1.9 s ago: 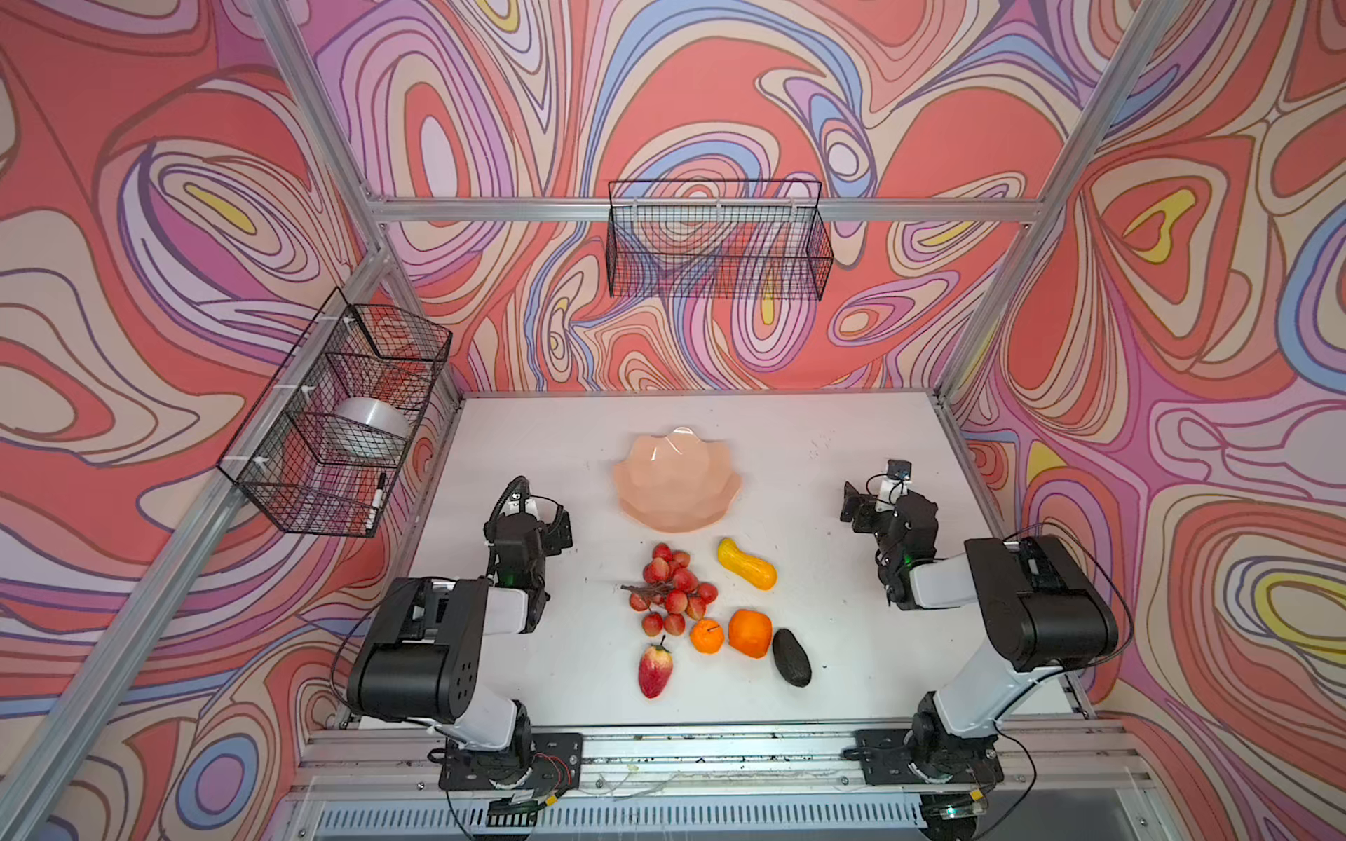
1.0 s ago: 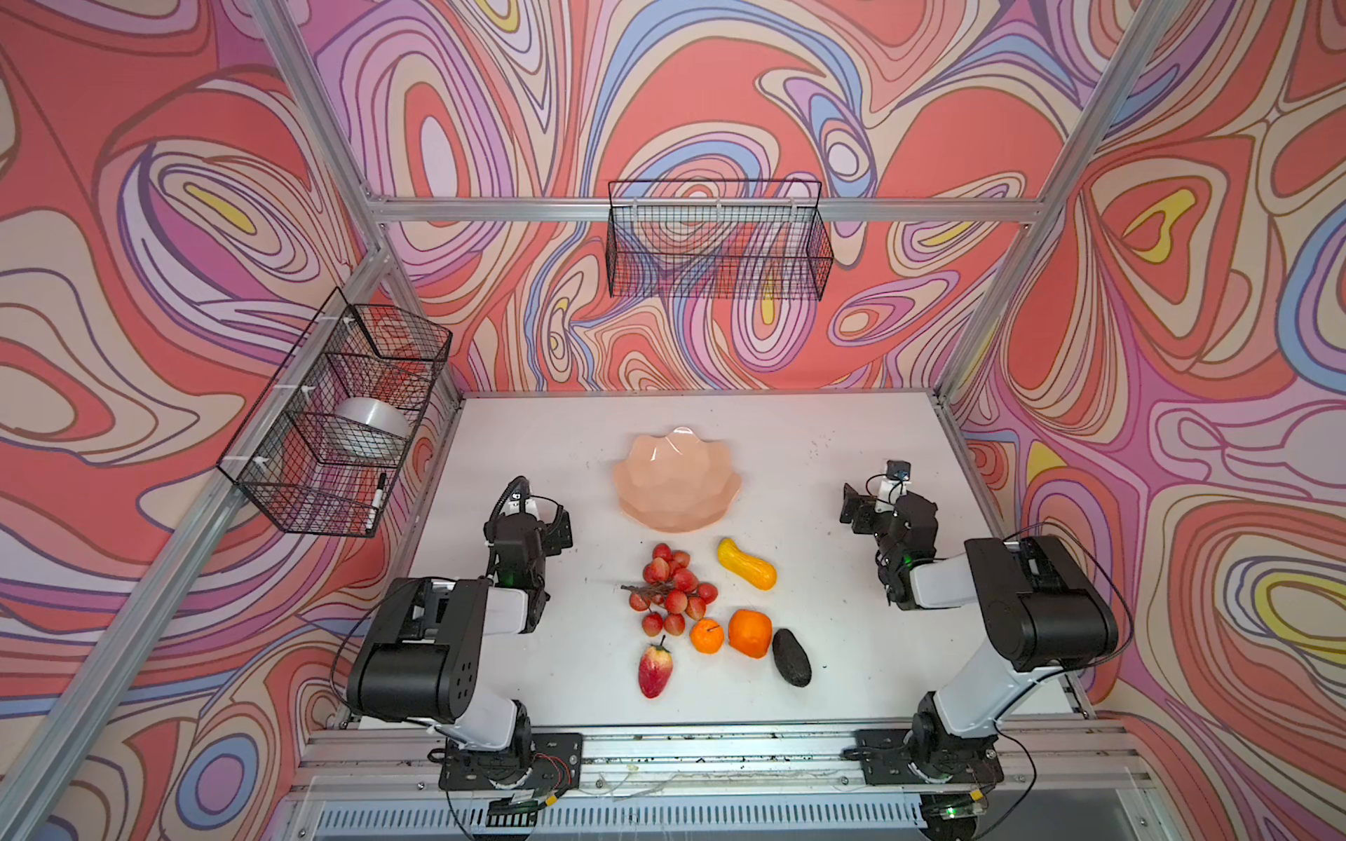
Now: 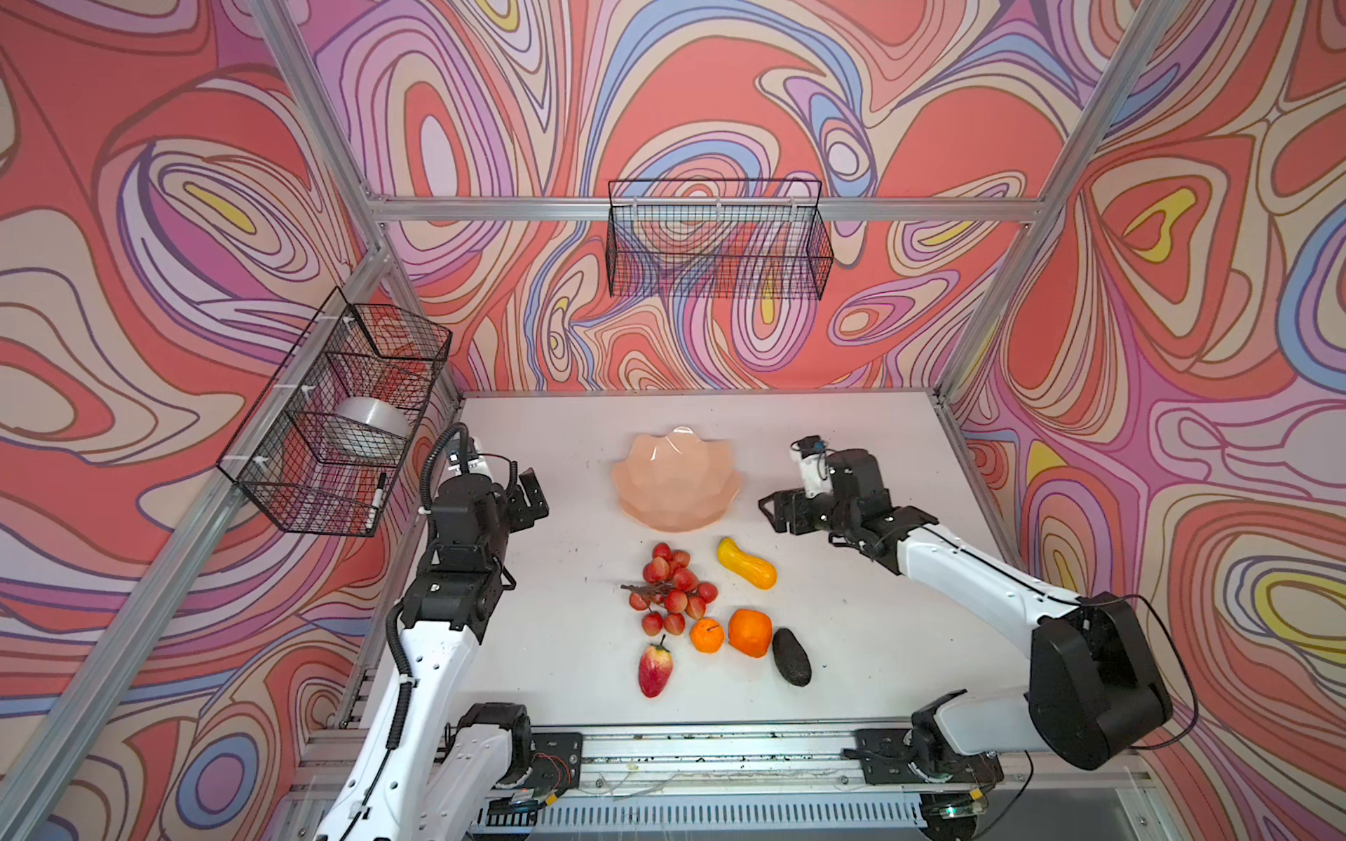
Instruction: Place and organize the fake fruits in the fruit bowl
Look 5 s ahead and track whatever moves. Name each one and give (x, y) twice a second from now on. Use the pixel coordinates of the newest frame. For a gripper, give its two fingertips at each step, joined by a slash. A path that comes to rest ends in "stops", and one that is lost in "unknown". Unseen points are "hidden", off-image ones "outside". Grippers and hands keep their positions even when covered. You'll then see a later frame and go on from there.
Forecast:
yellow squash-shaped fruit: (747, 563) (747, 563) (751, 563) (740, 499) (691, 482) (679, 488) stops
robot's left gripper: (471, 489)/(530, 473) (470, 491)/(530, 473) (468, 492)/(527, 473) (466, 493)/(525, 473) (467, 493)/(526, 472) (475, 497)/(532, 478) (536, 531)/(583, 519) (610, 639)/(657, 640) (629, 665)/(675, 669) (641, 660)/(664, 663) (627, 523)/(651, 523)
robot's right gripper: (760, 505)/(795, 498) (727, 559)/(760, 542) (739, 558)/(752, 551) (745, 498)/(760, 494) (672, 467)/(685, 462) (667, 481)/(687, 475) (676, 448)/(719, 440) (748, 441)/(795, 446) (768, 448)/(816, 457) (774, 450)/(822, 459) (776, 463)/(825, 471)

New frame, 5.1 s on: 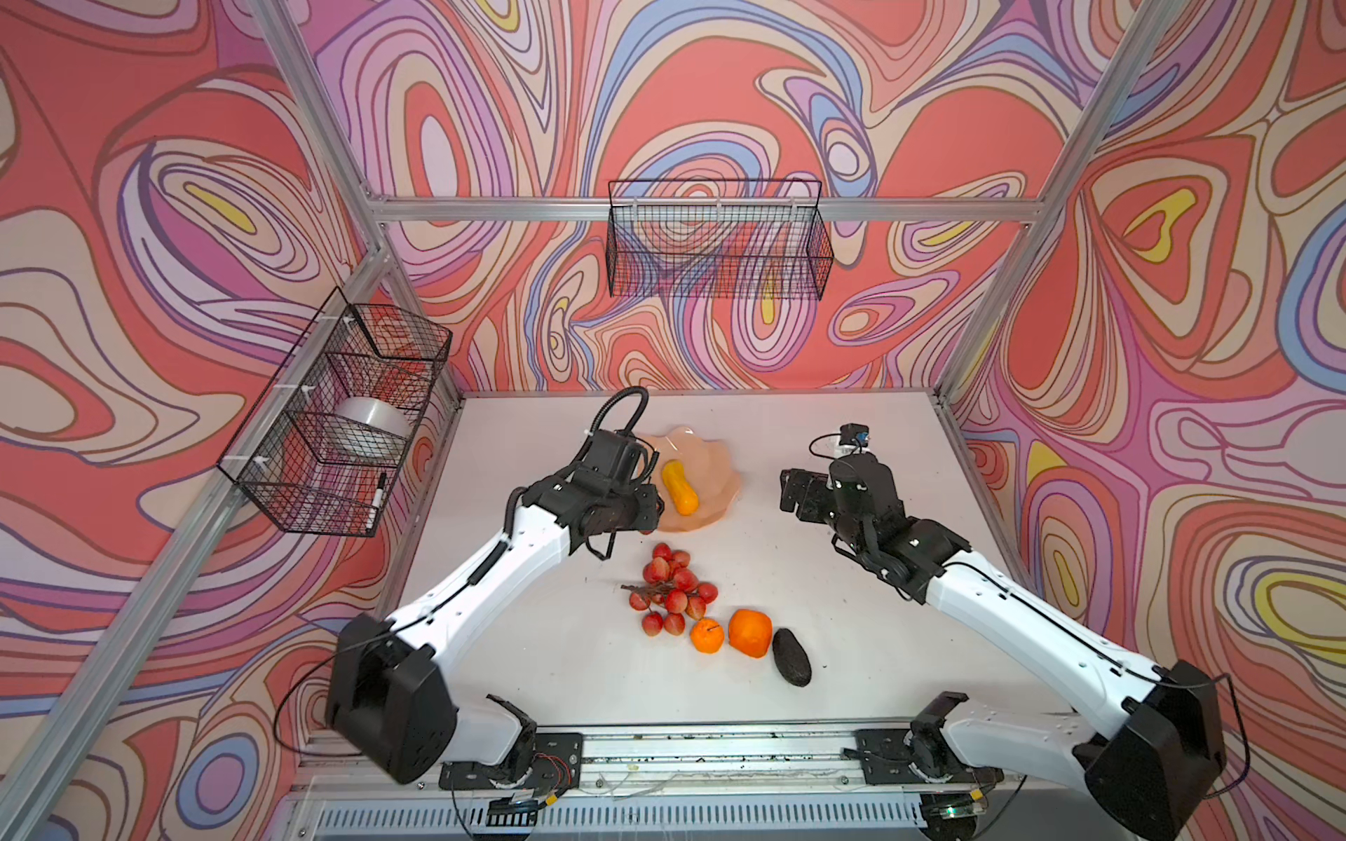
large orange: (749, 631) (749, 631) (749, 631) (749, 631) (741, 634) (751, 589) hidden hidden hidden (696, 477) (696, 477)
robot's left gripper: (638, 508)/(660, 507) (648, 488)/(668, 485) (647, 493)/(678, 488) (624, 464)/(663, 455) (549, 476)/(600, 460) (526, 497)/(579, 478) (531, 507)/(582, 490) (550, 537)/(596, 526) (577, 556)/(616, 547) (645, 614)/(686, 624) (676, 631)/(719, 645)
robot's right gripper: (783, 474)/(833, 481) (806, 520)/(857, 524) (783, 555)/(825, 558) (749, 592)/(789, 592) (726, 628)/(763, 623) (736, 588)/(770, 585) (707, 473)/(739, 467) (691, 470)/(718, 459) (685, 463)/(724, 448) (758, 442)/(806, 449) (786, 474)/(832, 488)

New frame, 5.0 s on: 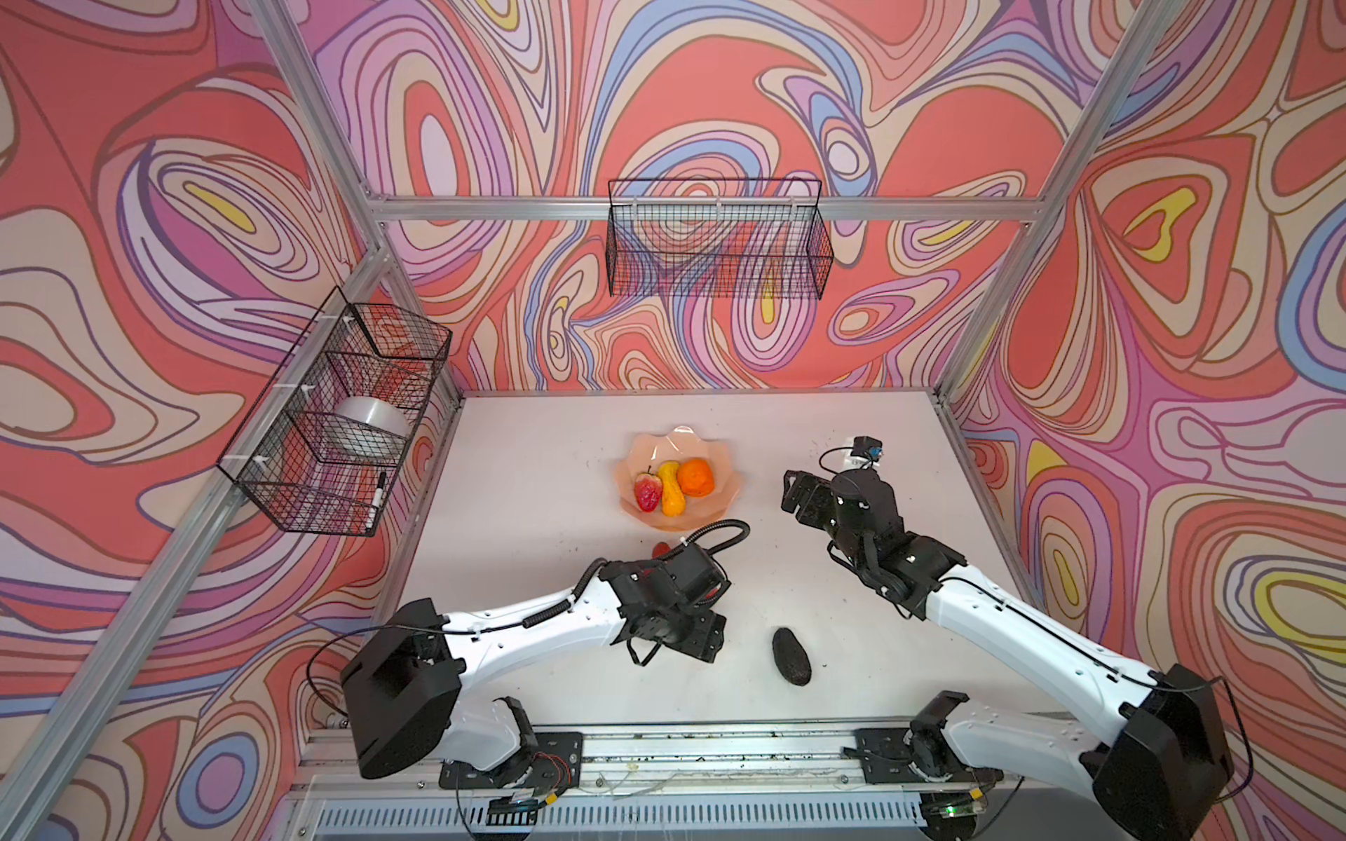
dark avocado: (791, 656) (791, 656) (791, 656) (791, 656) (791, 656) (791, 656) (788, 653) (769, 630) hidden (665, 508) (667, 511)
robot's left gripper: (678, 630)/(720, 645) (688, 639)/(724, 653) (714, 579)/(736, 588) (696, 494)/(716, 498) (687, 505)/(711, 509) (671, 459)/(708, 461) (562, 498)/(615, 489) (535, 552)/(583, 531) (534, 569)/(581, 546) (558, 579)/(598, 562) (601, 586)/(633, 574)
robot's right gripper: (787, 474)/(832, 489) (797, 477)/(844, 492) (802, 478)/(849, 494) (813, 488)/(861, 503) (815, 510)/(865, 522) (772, 581)/(815, 581) (763, 655)/(804, 650) (759, 631)/(782, 628) (676, 490)/(696, 481) (651, 508)/(666, 495) (654, 504)/(682, 483)

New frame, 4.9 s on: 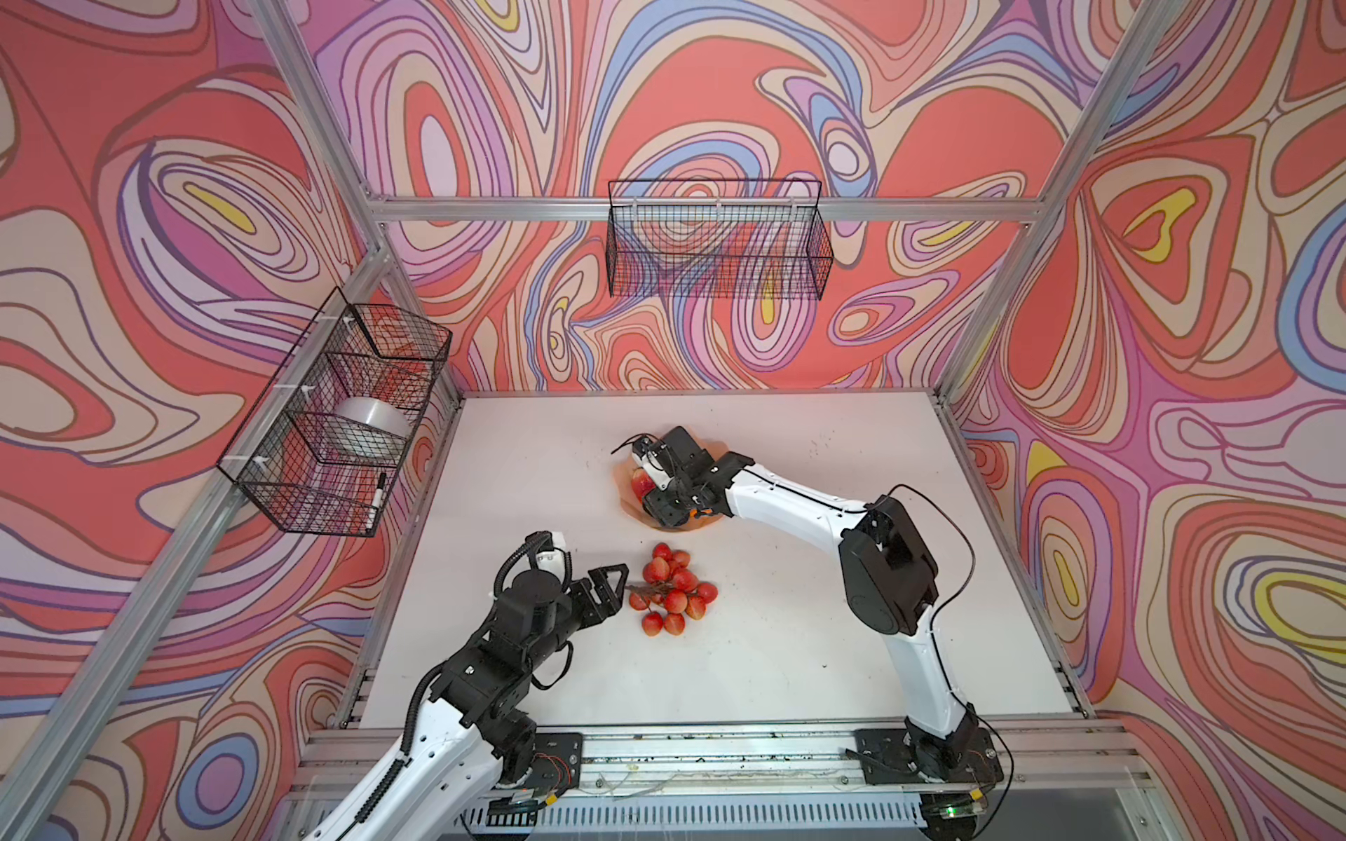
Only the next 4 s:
bunch of red lychees: (671, 591) (671, 591) (671, 591) (669, 591) (679, 555) (684, 496) (683, 478) stops
robot's left gripper: (591, 582)/(625, 569) (614, 590)/(642, 578) (622, 592)/(647, 582) (636, 579)/(639, 577) (656, 525)/(657, 525) (678, 454)/(680, 453) (656, 454)/(672, 449) (565, 439)/(617, 432) (496, 533)/(550, 525)
robot's right gripper: (650, 507)/(673, 487) (680, 466)/(719, 451) (724, 476)/(768, 470) (744, 471)/(792, 469) (750, 468)/(801, 467) (798, 460)/(852, 469) (823, 468)/(880, 479) (844, 462)/(898, 475) (856, 498)/(906, 506)

